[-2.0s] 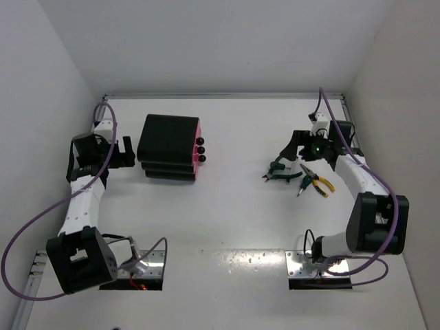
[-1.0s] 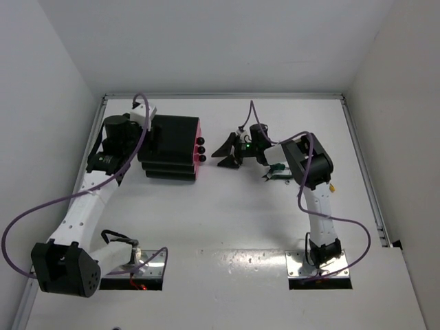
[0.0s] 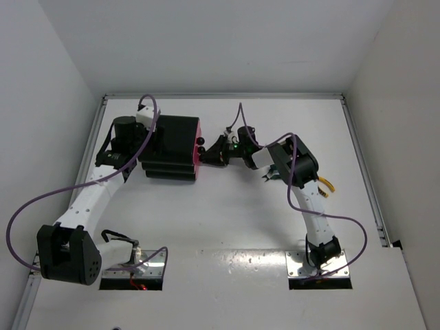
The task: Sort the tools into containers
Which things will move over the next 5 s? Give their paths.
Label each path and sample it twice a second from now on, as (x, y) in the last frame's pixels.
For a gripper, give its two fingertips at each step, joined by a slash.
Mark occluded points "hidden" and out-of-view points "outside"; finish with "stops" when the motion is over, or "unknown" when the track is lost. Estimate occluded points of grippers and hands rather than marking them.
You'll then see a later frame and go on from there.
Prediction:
pink drawer with black knob: (181, 158) (198, 159) (213, 160) stops
stubby green screwdriver: (279, 166) (279, 166) (279, 167) (280, 168) (280, 168) (280, 168) (280, 168) (281, 168) (286, 167) (293, 164) (296, 158)
robot's left gripper: (146, 135)/(163, 141) (147, 135)/(163, 140) (147, 135)/(163, 140) (145, 133)/(165, 140) (147, 131)/(169, 142) (150, 133)/(171, 147) (152, 135)/(172, 148) (152, 134)/(172, 147) stops
robot's right gripper: (201, 158)/(203, 162) (219, 157)/(221, 161) (234, 161)/(236, 165) (236, 161)/(242, 168) (262, 140)/(269, 138) (284, 178)/(285, 168) (283, 176)/(283, 162) (276, 179)/(275, 165) (272, 176)/(271, 168) (274, 172)/(274, 171) (277, 154)/(282, 146)

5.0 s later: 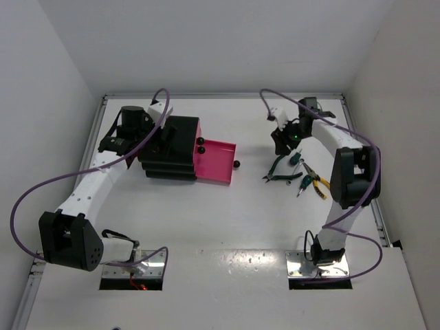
stubby green screwdriver: (296, 157) (296, 157) (296, 157) (287, 154) (237, 141) (218, 153) (220, 156) (221, 159) stops
stubby green screwdriver: (305, 184) (305, 184) (305, 184) (305, 184) (305, 184) (305, 184) (305, 184) (305, 184) (305, 184) (305, 184) (301, 174)
robot's left gripper: (150, 132)/(171, 144) (148, 131)/(170, 142) (147, 131)/(169, 142) (147, 131)/(169, 142) (146, 131)/(168, 141) (144, 131)/(166, 141) (143, 131)/(165, 140) (141, 131)/(164, 140) (132, 127)/(157, 133) stops
robot's right gripper: (277, 154)/(282, 146) (287, 160)/(299, 162) (288, 159)/(300, 162) (288, 160)/(294, 162) (237, 150)/(241, 147) (218, 160)/(222, 157) (219, 157)/(229, 151) (287, 137)/(299, 133) (302, 175)/(317, 179) (298, 183)/(311, 189) (303, 185)/(308, 187)

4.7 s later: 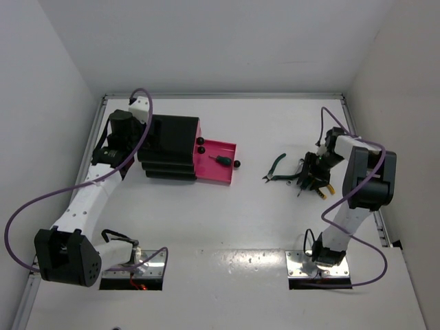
pink drawer with black knob: (216, 162) (216, 162) (216, 162) (216, 162) (216, 162) (216, 162) (216, 162) (216, 162) (213, 161) (205, 160) (192, 159)
stubby green screwdriver: (221, 159) (221, 159) (221, 159) (221, 159) (221, 159) (221, 159) (221, 159) (221, 159) (219, 159) (211, 158) hidden
stubby green screwdriver: (305, 184) (299, 167) (273, 158) (220, 162) (211, 157) (209, 171) (209, 173) (209, 173) (208, 173) (201, 172) hidden
robot's left gripper: (131, 128)/(156, 134) (130, 129)/(155, 135) (132, 129)/(157, 136) (132, 130)/(157, 137) (129, 131)/(154, 137) (125, 130)/(150, 134) (98, 122)/(126, 121) (101, 136)/(127, 134) (107, 142)/(131, 140) (111, 146)/(135, 146) (115, 148)/(138, 148)
robot's right gripper: (299, 184)/(310, 189) (305, 183)/(306, 183) (264, 151)/(267, 150) (221, 166)/(223, 164) (211, 159)/(214, 158) (209, 160)/(217, 156) (250, 153)/(253, 154) (247, 165)/(251, 167) (238, 166)/(242, 168) (224, 163)/(228, 164) (212, 164)/(216, 166)

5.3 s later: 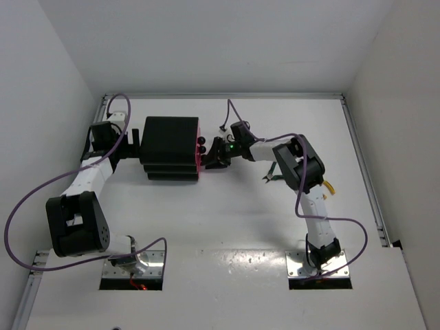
pink drawer with black knob: (179, 149) (179, 149) (179, 149) (179, 149) (179, 149) (179, 149) (190, 149) (209, 150) (214, 152) stops
robot's left gripper: (115, 148)/(138, 149) (109, 145)/(133, 145) (116, 118)/(141, 124) (144, 136)/(166, 146) (147, 133)/(168, 143) (147, 132)/(169, 142) stops
robot's right gripper: (201, 164)/(205, 167) (209, 168)/(213, 172) (222, 143)/(224, 147) (208, 142)/(211, 149) (204, 146)/(207, 153) (198, 148)/(200, 152) (212, 147)/(213, 151) (231, 148)/(231, 151) (234, 152)/(235, 156) (236, 154)/(237, 157) (238, 154)/(241, 161)

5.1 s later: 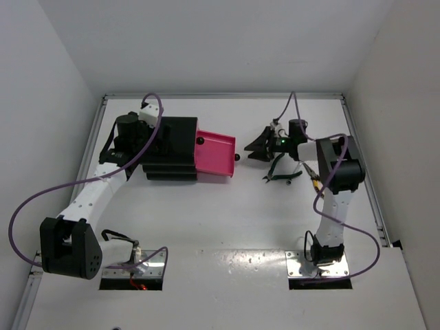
yellow-handled pliers: (318, 181) (318, 181) (318, 181) (319, 181) (319, 180) (320, 179) (320, 170) (279, 148) (244, 143) (227, 146) (225, 147)
robot's left gripper: (146, 130)/(169, 139) (144, 131)/(167, 141) (137, 127)/(162, 136) (139, 128)/(164, 139) stops
robot's right gripper: (245, 149)/(248, 156) (296, 144)/(300, 145) (330, 176)/(336, 173) (331, 184)/(336, 180) (325, 182)/(329, 177) (326, 182)/(328, 180) (326, 176)/(327, 176) (286, 144)/(287, 143) (249, 144)/(249, 144) (232, 149)/(232, 148) (231, 149)/(232, 148)

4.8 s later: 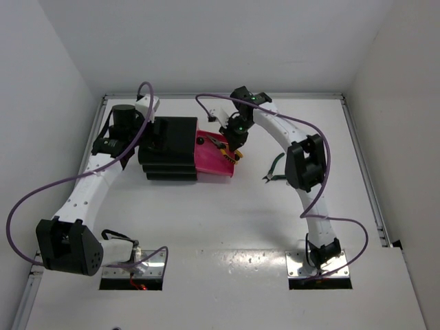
yellow-handled pliers: (225, 148) (223, 149) (219, 152) (216, 152) stops
robot's left gripper: (142, 130)/(165, 137) (141, 130)/(164, 137) (140, 130)/(163, 137) (139, 130)/(163, 137) (139, 130)/(162, 137) (133, 122)/(157, 127) (125, 122)/(150, 126) (123, 124)/(148, 128) (121, 126)/(145, 129) stops
robot's right gripper: (232, 150)/(232, 149) (229, 149)/(229, 148) (225, 152)/(225, 151) (220, 153)/(221, 152) (217, 156)/(220, 150) (244, 139)/(252, 136) (240, 160)/(242, 167) (239, 155)/(240, 163) (238, 154)/(238, 161) (235, 153)/(235, 159) (235, 155)/(235, 158)

